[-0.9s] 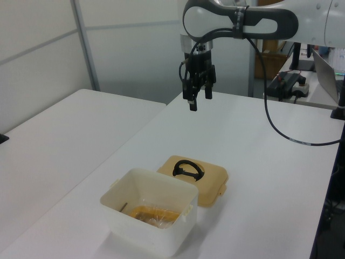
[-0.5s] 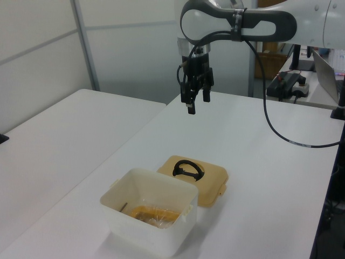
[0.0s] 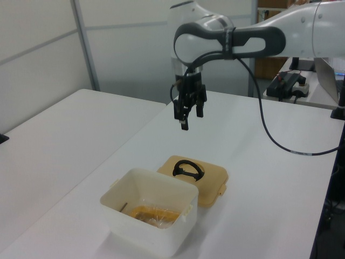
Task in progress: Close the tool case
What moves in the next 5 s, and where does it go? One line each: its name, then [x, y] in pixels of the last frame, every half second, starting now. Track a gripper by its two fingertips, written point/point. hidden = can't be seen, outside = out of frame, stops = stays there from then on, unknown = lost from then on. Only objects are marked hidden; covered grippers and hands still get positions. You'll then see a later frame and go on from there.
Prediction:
tan lid with black handle: [191, 179] [191, 179] [191, 179] [191, 179] [191, 178] [194, 174] [197, 152] [194, 142] [181, 151] [171, 165] [162, 178]
gripper: [200, 118]/[186, 130] [195, 139]/[181, 151] [190, 151]/[177, 163] [190, 160]/[179, 171] [188, 164]/[183, 170] [189, 163]/[187, 165] [197, 135]/[196, 137] [194, 125]/[192, 126] [180, 133]/[178, 134] [168, 147]/[166, 148] [161, 157]/[159, 159]

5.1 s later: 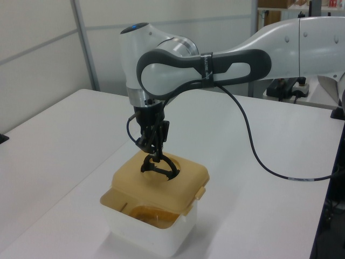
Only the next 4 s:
tan lid with black handle: [161, 181] [152, 192] stops
gripper: [159, 159]/[157, 161] [150, 169]/[148, 171] [149, 170]/[142, 177] [154, 161]/[137, 177] [159, 149]/[141, 166] [174, 134]/[158, 150] [186, 118]/[170, 133] [193, 112]/[177, 126] [195, 111]/[179, 124]

